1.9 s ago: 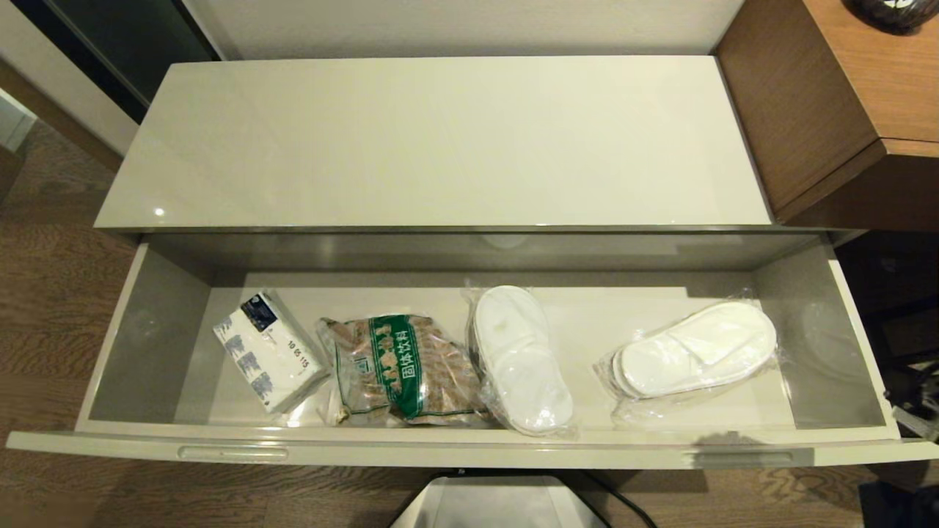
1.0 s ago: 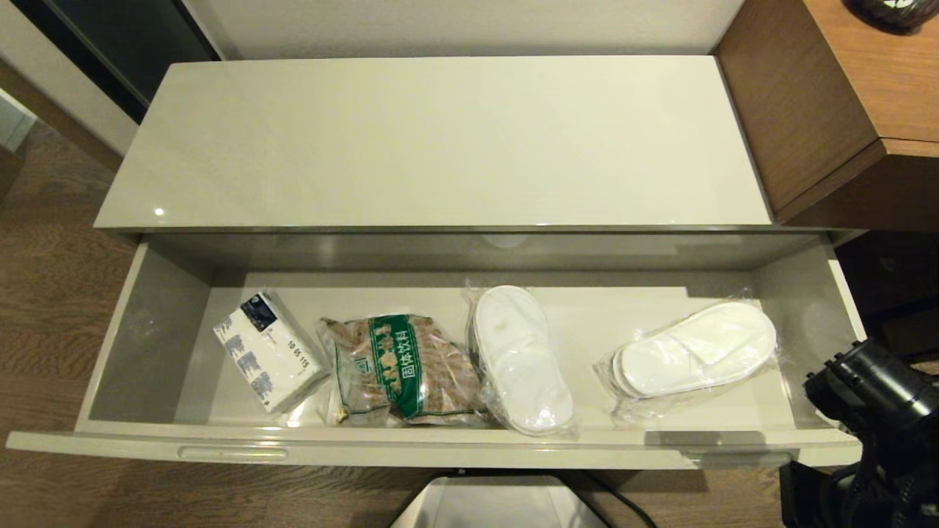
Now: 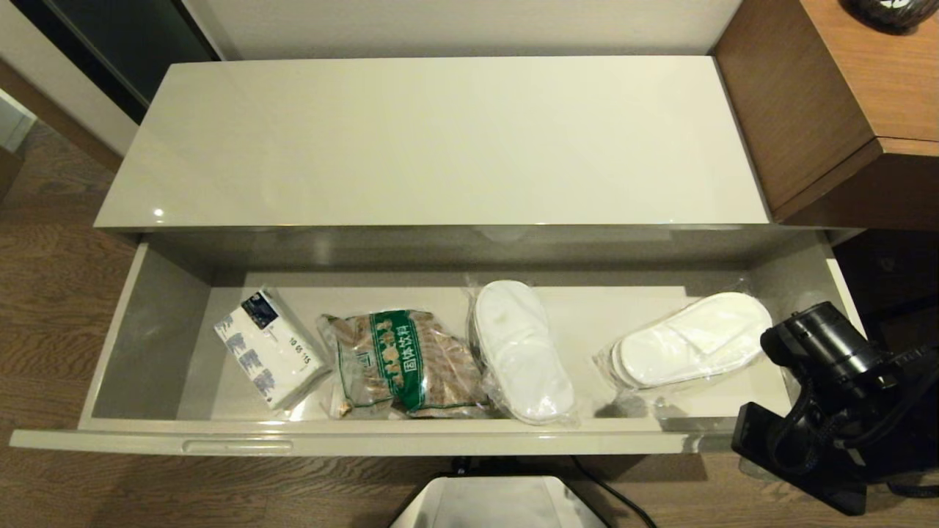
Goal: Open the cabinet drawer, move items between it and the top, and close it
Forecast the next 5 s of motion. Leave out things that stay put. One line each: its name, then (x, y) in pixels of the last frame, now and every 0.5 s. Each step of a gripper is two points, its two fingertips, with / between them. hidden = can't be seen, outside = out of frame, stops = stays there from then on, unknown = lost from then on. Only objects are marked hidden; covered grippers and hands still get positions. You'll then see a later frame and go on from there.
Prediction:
glossy cream cabinet drawer: (472, 349) (472, 312) (472, 295) (472, 295) (474, 280) (478, 271) stops
white and blue tissue pack: (271, 348) (280, 296) (285, 273) (285, 273) (292, 249) hidden hidden hidden hidden hidden hidden
green-labelled drink mix bag: (402, 364) (405, 312) (408, 289) (408, 289) (411, 263) hidden hidden hidden hidden hidden hidden
wrapped white slippers: (521, 352) (518, 290) (516, 263) (516, 263) (515, 234) hidden hidden hidden hidden hidden hidden
wrapped white slippers: (691, 342) (681, 296) (676, 274) (676, 274) (671, 249) hidden hidden hidden hidden hidden hidden
robot's right gripper: (730, 455)/(732, 456) (742, 353)/(744, 354) (786, 292)/(789, 293) (739, 351)/(742, 352) (710, 307)/(712, 308) (704, 255)/(706, 257) (712, 255)/(714, 256) (773, 257)/(776, 258) outside outside outside

